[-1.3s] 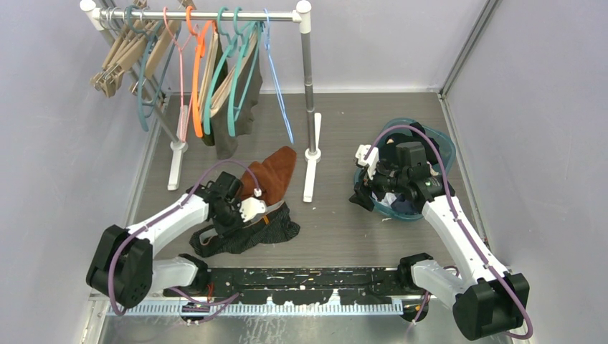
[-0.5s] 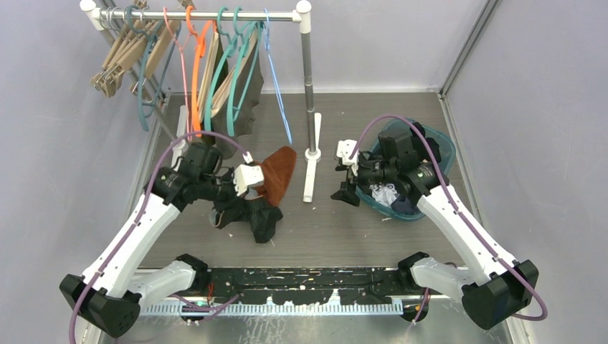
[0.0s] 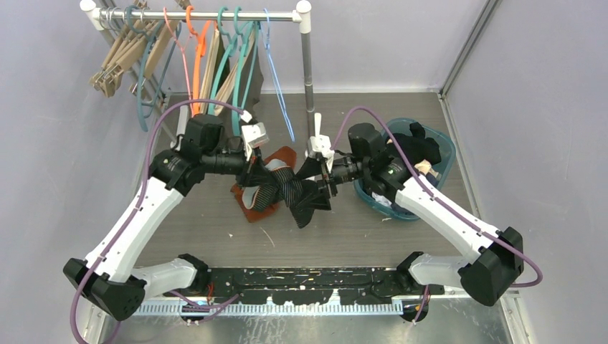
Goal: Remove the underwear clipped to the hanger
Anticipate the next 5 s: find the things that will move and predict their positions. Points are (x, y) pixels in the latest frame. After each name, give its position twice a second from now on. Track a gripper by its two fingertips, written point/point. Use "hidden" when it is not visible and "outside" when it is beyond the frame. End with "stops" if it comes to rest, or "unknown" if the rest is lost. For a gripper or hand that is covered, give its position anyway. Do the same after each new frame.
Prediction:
black striped underwear: (284, 193) (321, 175) (357, 158) (390, 147) (388, 177) (387, 185) stops
robot's left gripper: (275, 179)/(276, 180) (283, 179)/(284, 182) (261, 163)/(268, 186) (226, 148)/(243, 178) (210, 146)/(234, 171) (204, 145)/(229, 171) (201, 145)/(227, 171) (198, 146)/(225, 170) (184, 143)/(216, 163) (179, 130)/(213, 147) (179, 94)/(210, 101)
robot's right gripper: (297, 205)/(294, 179) (290, 192)/(290, 192) (337, 158)/(337, 158) (397, 132)/(398, 132) (387, 185)/(387, 185) (382, 194)/(386, 192) (375, 181)/(393, 167) (372, 175)/(381, 169) (371, 181)/(387, 170) (365, 164)/(385, 148) (358, 180)/(375, 164)

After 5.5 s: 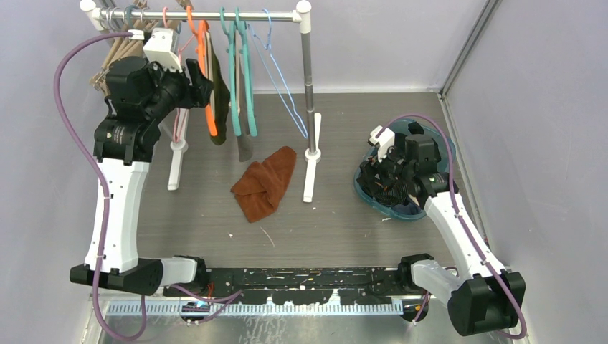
orange plastic hanger: (204, 71) (200, 71) (195, 71) (191, 71) (184, 71) (175, 79) (166, 119) (155, 172) (171, 193) (214, 193) (238, 172)
olive green underwear with cream waistband: (218, 90) (215, 91) (213, 92) (211, 93) (205, 94) (194, 102) (185, 139) (172, 186) (174, 215) (211, 219) (239, 199)
robot's left gripper: (190, 80)/(212, 82) (192, 79)/(207, 81) (197, 82)/(204, 83) (198, 82)/(201, 83) (179, 79)/(183, 80) (170, 86)/(174, 86) (163, 123)/(167, 125) (152, 166)/(156, 168) (165, 188)/(168, 190) (201, 195)/(203, 198) (232, 185)/(234, 187)
robot's right gripper: (358, 180)/(375, 163) (358, 180)/(375, 163) (358, 180)/(375, 163) (358, 181)/(374, 164) (357, 181)/(374, 164) (357, 182)/(374, 165) (357, 182)/(374, 165) (357, 182)/(374, 165) (356, 184)/(371, 167) (352, 188)/(365, 169) (345, 198)/(353, 177)

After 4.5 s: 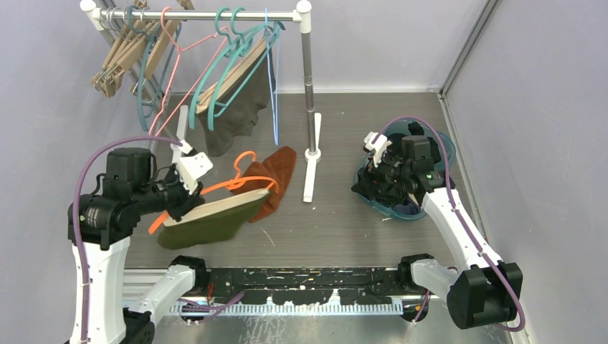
orange plastic hanger: (218, 193) (240, 170) (263, 148) (280, 132) (281, 135) (282, 137) (281, 140) stops
olive green underwear with cream waistband: (214, 220) (241, 198) (269, 176) (290, 160) (292, 162) (293, 164) (295, 166) (299, 167) stops
robot's left gripper: (203, 196)/(205, 199) (233, 183)/(234, 186) (242, 156)/(243, 158) (245, 144)/(246, 146) (246, 147)/(246, 149) (245, 151)/(246, 153) (243, 153)/(244, 155) (241, 156)/(243, 158) (238, 157)/(240, 159) stops
robot's right gripper: (352, 188)/(365, 170) (345, 198)/(353, 178) (341, 189)/(347, 167) (339, 162)/(348, 139) (342, 150)/(349, 129) (348, 145)/(348, 144) (357, 140)/(357, 139) (369, 137)/(369, 136) (375, 137)/(375, 136) (379, 136)/(380, 136) (381, 138)/(381, 138)

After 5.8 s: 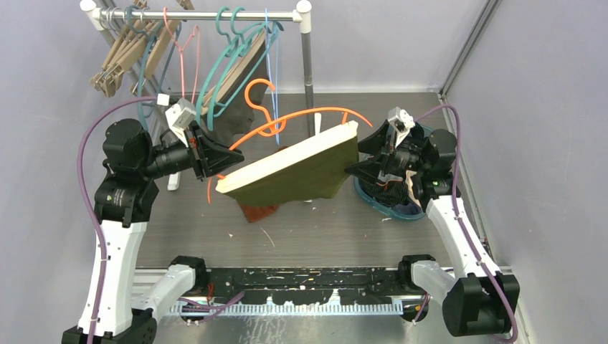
orange plastic hanger: (282, 140) (283, 141) (283, 144) (252, 127) (241, 115) (261, 117) (279, 134) (286, 148) (289, 160) (293, 165) (299, 167)
olive green underwear with cream waistband: (295, 167) (295, 170) (297, 168) (314, 166) (321, 170) (312, 180) (288, 196) (254, 209) (250, 215) stops
robot's left gripper: (242, 153)/(243, 155) (243, 155)/(244, 157) (243, 156)/(244, 158) (240, 154)/(242, 156) (239, 153)/(241, 155) (245, 150)/(247, 152) (245, 159)/(247, 162) (241, 164)/(242, 166) (236, 168)/(237, 170) (241, 168)/(243, 171) (242, 167)/(243, 169)
robot's right gripper: (345, 168)/(350, 147) (345, 158)/(350, 135) (354, 138)/(354, 138) (375, 135)/(375, 135) (376, 134)/(376, 133) (348, 151)/(348, 149) (346, 168)/(348, 159) (351, 166)/(360, 144) (363, 163)/(376, 131) (334, 170)/(340, 143) (322, 164)/(322, 162)

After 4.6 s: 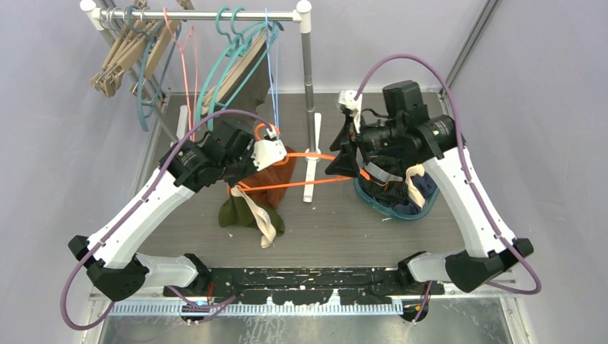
orange plastic hanger: (296, 165) (300, 168) (302, 168) (301, 175) (299, 187) (293, 189) (267, 196) (214, 203) (191, 197) (174, 188) (169, 181)
robot's left gripper: (241, 168)/(243, 171) (242, 167)/(243, 170) (232, 165)/(239, 179) (222, 165)/(238, 196) (243, 181)/(251, 205) (247, 198)/(248, 202) (219, 206)/(220, 208) (176, 220)/(178, 221) (154, 218)/(156, 219) (144, 212)/(146, 213) (136, 201)/(138, 202)
robot's right gripper: (326, 171)/(330, 149) (322, 167)/(323, 164) (333, 170)/(333, 167) (339, 176)/(340, 173) (340, 188)/(340, 184) (339, 188)/(339, 184) (341, 195)/(342, 173) (344, 191)/(347, 169) stops

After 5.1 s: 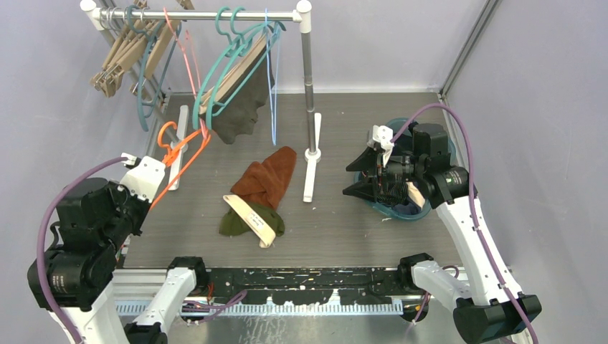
orange plastic hanger: (168, 179) (166, 172) (159, 134) (152, 96) (157, 70) (161, 58) (168, 64) (168, 63) (168, 63) (169, 66) (170, 68)
robot's left gripper: (136, 200)/(138, 201) (129, 207)/(132, 207) (120, 175)/(123, 175) (120, 129)/(123, 129) (124, 102)/(126, 103) (132, 87)/(134, 87) (142, 91)/(144, 92) (110, 100)/(153, 114) (137, 135)/(175, 151) (193, 193)/(215, 216) (211, 210)/(224, 233)

